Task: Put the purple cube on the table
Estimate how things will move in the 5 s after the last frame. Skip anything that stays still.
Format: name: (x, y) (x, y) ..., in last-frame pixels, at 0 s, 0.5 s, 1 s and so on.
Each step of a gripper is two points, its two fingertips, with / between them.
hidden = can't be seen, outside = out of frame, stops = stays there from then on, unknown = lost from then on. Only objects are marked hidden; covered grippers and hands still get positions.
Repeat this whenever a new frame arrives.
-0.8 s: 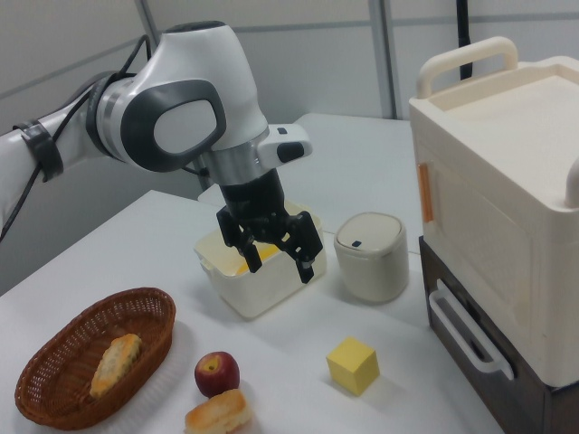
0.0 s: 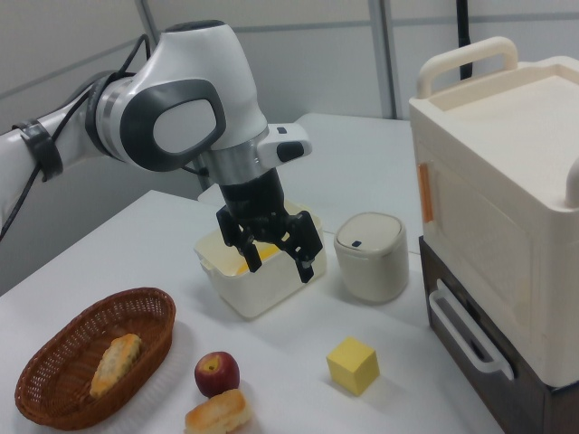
gripper: (307, 278)/(260, 269) (306, 278)/(259, 269) (305, 279)/(258, 270) (299, 286)/(252, 276) (314, 309)/(263, 296) (360, 375)/(302, 354) outside/(329, 429) outside outside outside outside

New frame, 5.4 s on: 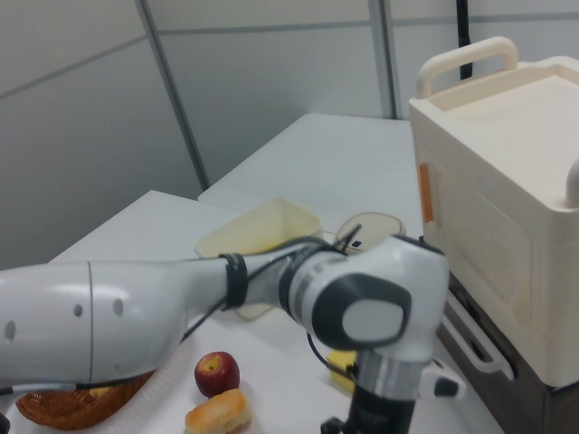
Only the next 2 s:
purple cube: hidden hidden (309, 413) (319, 414) (328, 415)
gripper: outside outside (320, 418)/(294, 402) (326, 366)/(283, 344) (297, 295)/(252, 280)

